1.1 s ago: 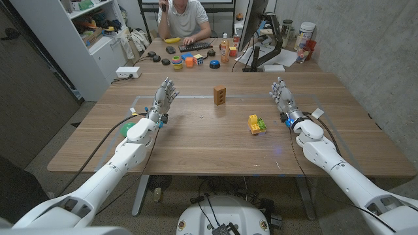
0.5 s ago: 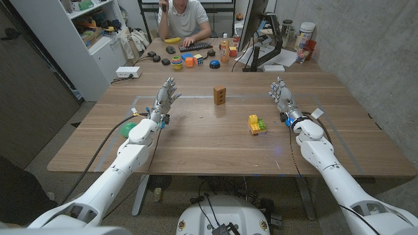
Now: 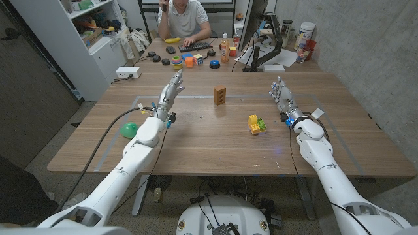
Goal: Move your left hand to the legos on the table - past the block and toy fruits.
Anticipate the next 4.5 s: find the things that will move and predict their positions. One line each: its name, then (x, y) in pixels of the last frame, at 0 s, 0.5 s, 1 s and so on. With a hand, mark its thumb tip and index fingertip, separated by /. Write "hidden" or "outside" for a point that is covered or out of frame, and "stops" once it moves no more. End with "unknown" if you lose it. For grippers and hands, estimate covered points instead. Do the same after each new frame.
left robot hand: (185, 87)/(182, 70) (207, 81)/(202, 65) (227, 78)/(222, 64) (241, 90)/(241, 72) (255, 102)/(259, 81) (256, 110)/(260, 91) (258, 116)/(262, 98) (260, 122)/(266, 105) (262, 128)/(269, 110) (263, 131)/(271, 113)
right robot hand: (270, 93)/(279, 77) (271, 92)/(280, 77) (272, 92)/(282, 76) (273, 92)/(283, 76) (274, 92)/(284, 76) (275, 92)/(285, 76) stops

